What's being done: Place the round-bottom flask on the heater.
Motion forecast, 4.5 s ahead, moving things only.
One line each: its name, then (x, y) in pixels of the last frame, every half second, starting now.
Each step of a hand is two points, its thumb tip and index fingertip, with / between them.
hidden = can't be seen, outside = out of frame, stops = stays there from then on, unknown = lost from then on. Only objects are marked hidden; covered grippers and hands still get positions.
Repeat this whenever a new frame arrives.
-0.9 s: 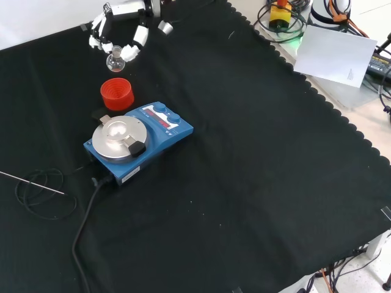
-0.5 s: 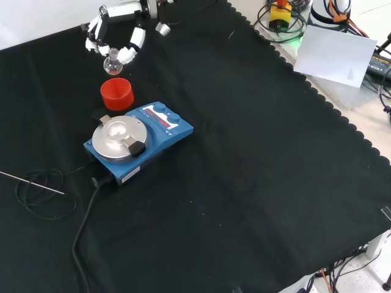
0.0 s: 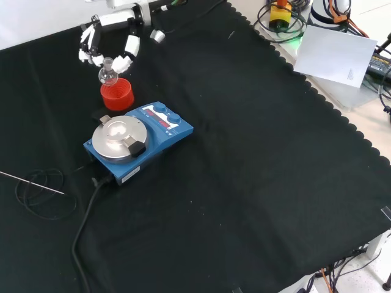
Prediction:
round-bottom glass flask: (108, 73) (111, 89) (112, 103) (112, 113) (113, 120) (114, 123) stops
five-fingered robot hand: (115, 67)/(101, 62) (117, 81)/(103, 78) (118, 95)/(104, 92) (117, 103)/(103, 101) (118, 110)/(104, 108) (119, 113)/(105, 111) (119, 114)/(104, 113) (122, 112)/(101, 112) (124, 110)/(98, 112) (125, 109)/(96, 112)

